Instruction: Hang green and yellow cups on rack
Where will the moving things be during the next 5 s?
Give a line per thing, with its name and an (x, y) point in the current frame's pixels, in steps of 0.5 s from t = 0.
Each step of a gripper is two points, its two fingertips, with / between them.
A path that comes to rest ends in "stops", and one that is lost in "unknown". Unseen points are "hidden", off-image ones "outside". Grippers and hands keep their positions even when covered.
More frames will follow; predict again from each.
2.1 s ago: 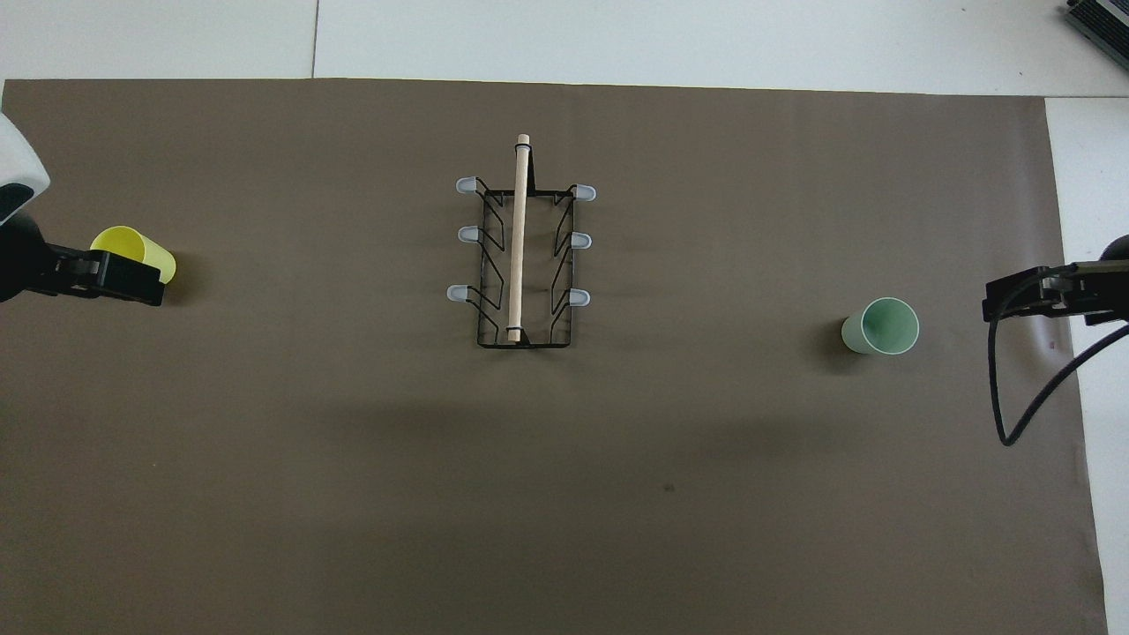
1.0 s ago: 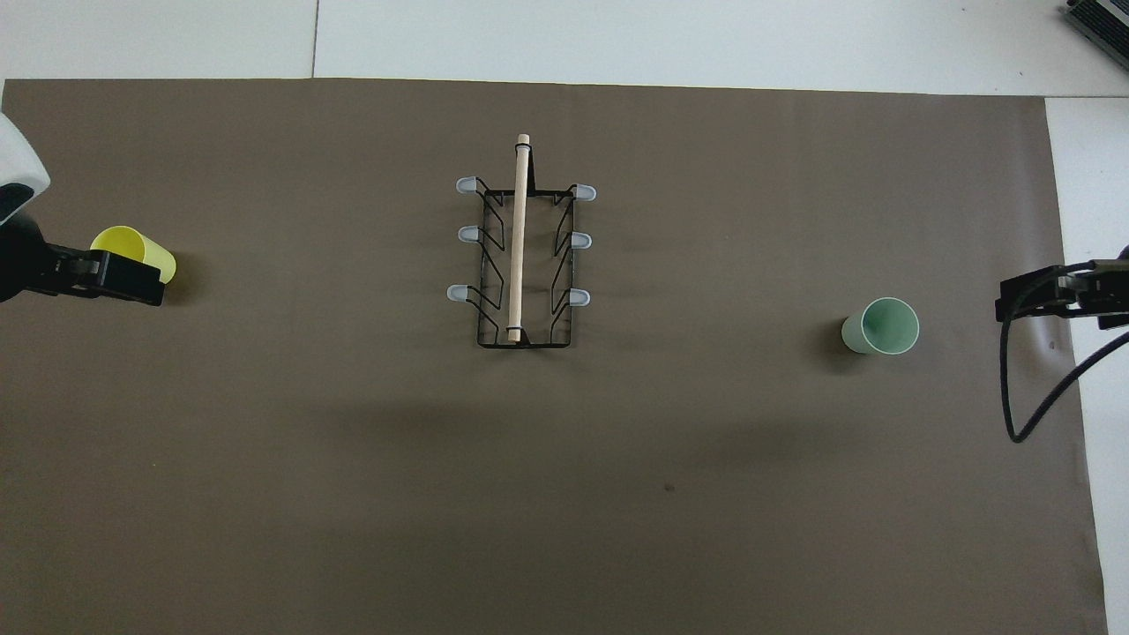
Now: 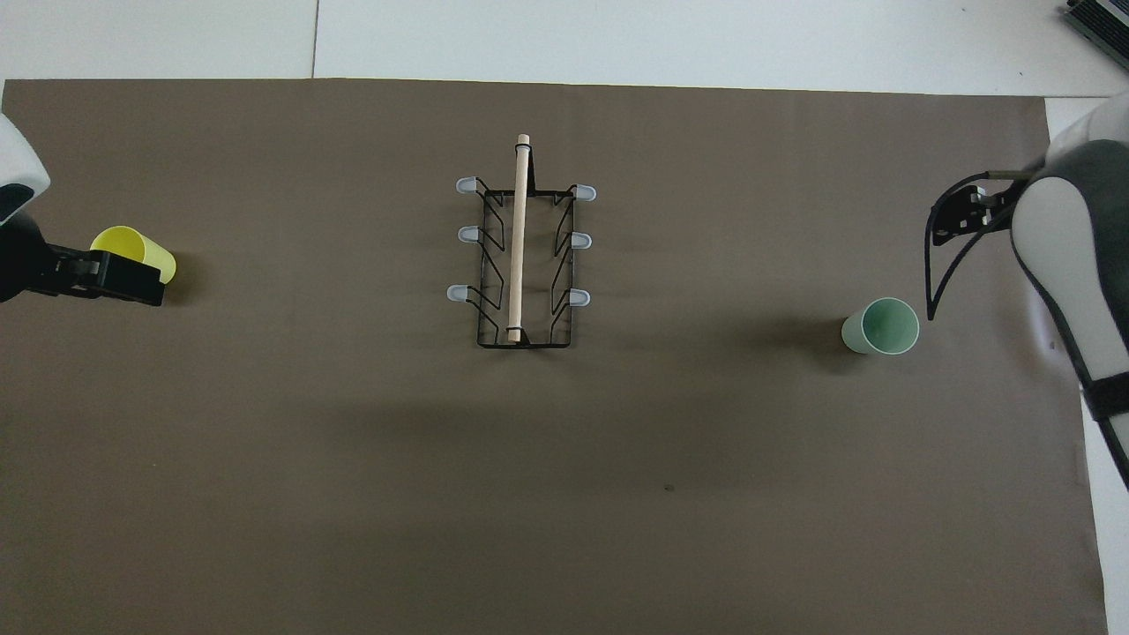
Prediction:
robot's left gripper: (151, 293)/(54, 284) (151, 293)/(54, 284) (151, 293)/(54, 284) (176, 295)/(80, 283) (163, 291)/(67, 282) (141, 275)/(47, 273) (141, 217)/(59, 225) (113, 195)/(48, 230) (88, 184)/(38, 231) (91, 219)/(76, 279) (100, 232)/(106, 294)
robot's right gripper: (1027, 244)/(945, 239) (928, 226)/(858, 255) (885, 256)/(847, 313) (863, 285)/(840, 345) (858, 303)/(843, 364) (843, 305)/(843, 367) (850, 305)/(862, 366) (866, 295)/(880, 356) (873, 300)/(885, 351) (871, 290)/(875, 335) (865, 261)/(851, 309)

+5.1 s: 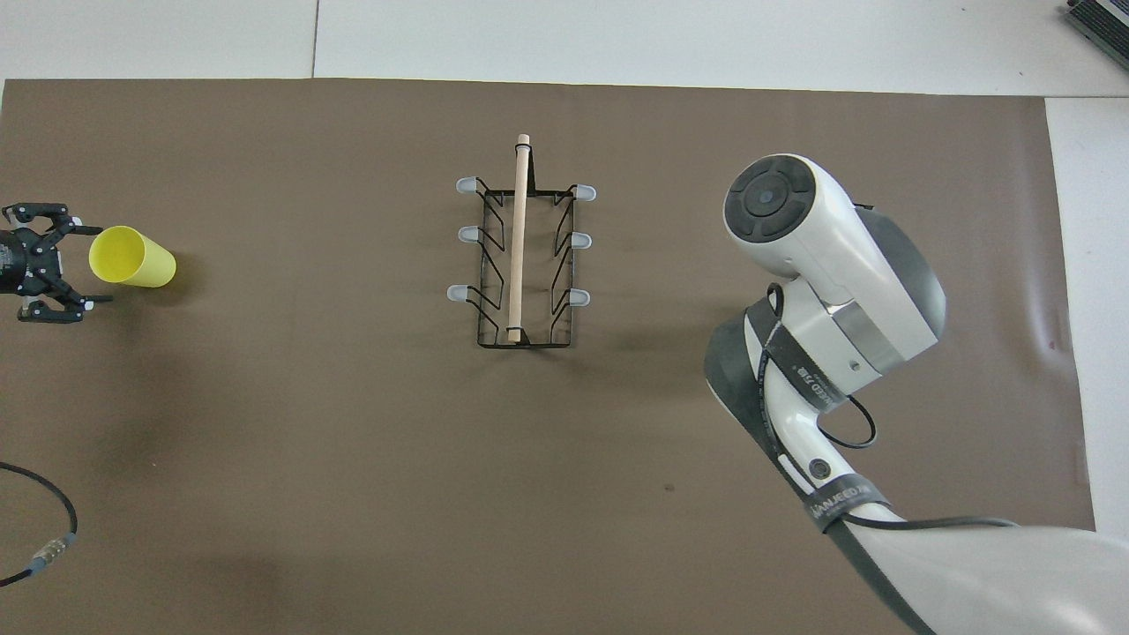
green cup: hidden hidden (709, 199) (678, 198) (659, 222) (634, 256) (606, 271) (585, 277) (577, 286) stops
yellow cup: (132, 258) (134, 257) (135, 256) (141, 252) (143, 250) (148, 253) (159, 248) (168, 240) (156, 224) (129, 202) (124, 202)
robot's left gripper: (94, 233)/(104, 295) (60, 234)/(75, 294) (86, 225)/(109, 280) (112, 228)/(138, 280) (125, 231)/(148, 286) (152, 234)/(175, 290) (162, 223)/(187, 278) (188, 221)/(206, 262) (166, 202)/(186, 243) (131, 177)/(146, 225) (137, 173)/(138, 225)
robot's right gripper: (866, 257)/(850, 306) (832, 235)/(802, 282) (766, 208)/(729, 251) (690, 179)/(652, 212) (663, 218)/(625, 249) (637, 239)/(598, 271) (591, 265)/(553, 301) (594, 253)/(557, 291) (579, 268)/(545, 306) (575, 271)/(540, 309) (577, 262)/(542, 303)

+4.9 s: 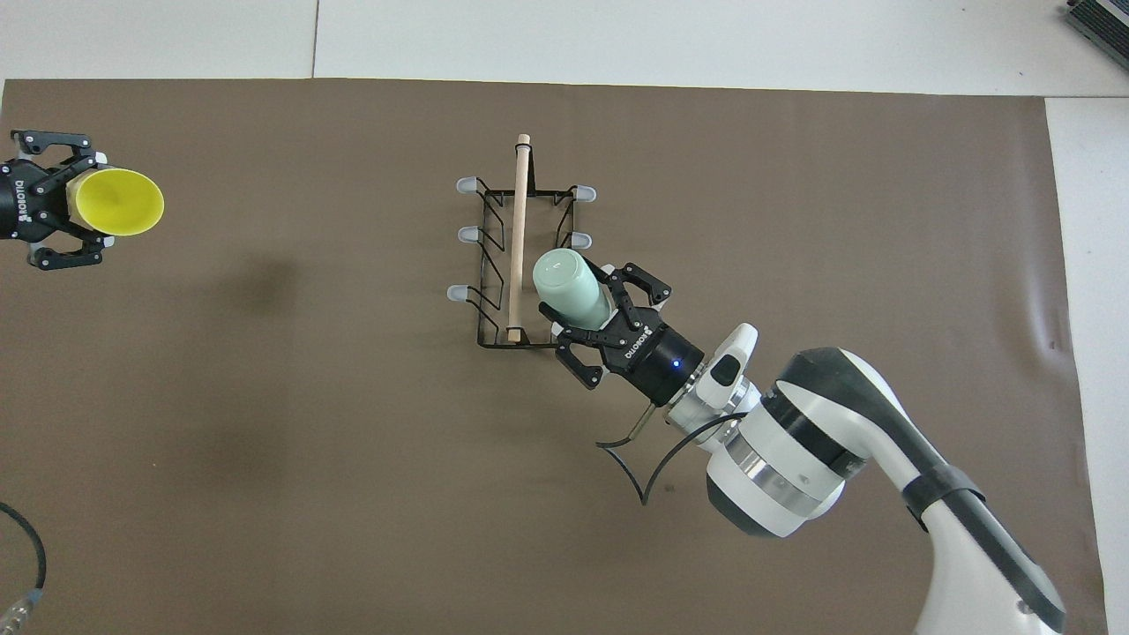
yellow cup: (116, 201) (186, 210) (284, 212) (343, 222) (378, 236) (399, 253) (417, 272) (443, 285) hidden hidden (466, 302)
robot's left gripper: (129, 172)/(133, 223) (208, 180)/(186, 227) (284, 177)/(253, 219) (355, 192)/(315, 226) (412, 223)/(369, 256) (416, 231)/(374, 263) (437, 244)/(396, 275) (458, 257)/(418, 287) (473, 245)/(416, 289) (466, 232)/(406, 278) (405, 204)/(327, 230)
robot's right gripper: (576, 265)/(541, 305) (579, 260)/(544, 300) (580, 272)/(547, 310) (590, 272)/(546, 322) (669, 234)/(615, 283) (738, 212)/(683, 265) (839, 196)/(797, 260) (889, 203)/(861, 273) (937, 201)/(903, 272) (977, 197)/(929, 269) (1019, 246)/(939, 288)

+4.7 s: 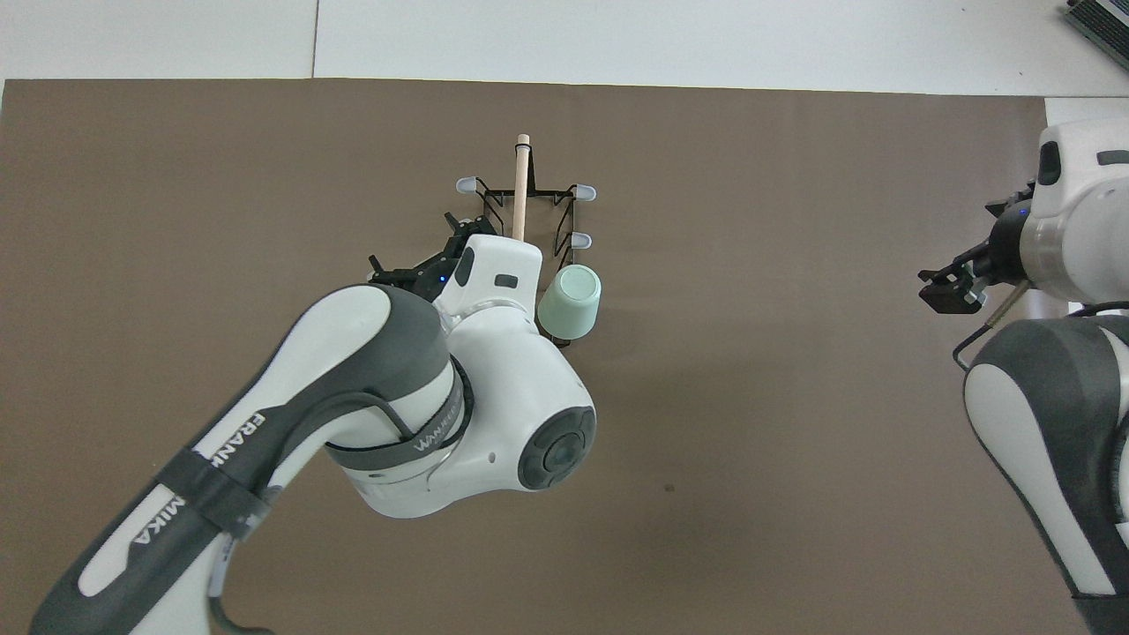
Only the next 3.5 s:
robot's left gripper: (443, 219)/(375, 259) (368, 207)/(283, 219) (206, 234)/(109, 225) (121, 265)/(26, 252) (124, 294)/(31, 281) (146, 303)/(50, 291) stops
robot's right gripper: (991, 209)/(929, 273) (1040, 275)/(951, 301) (1041, 313)/(949, 308) (1040, 318)/(947, 315) (1044, 320)/(951, 316) (1058, 333)/(965, 327) (1044, 331)/(950, 328) (1043, 332)/(949, 329)

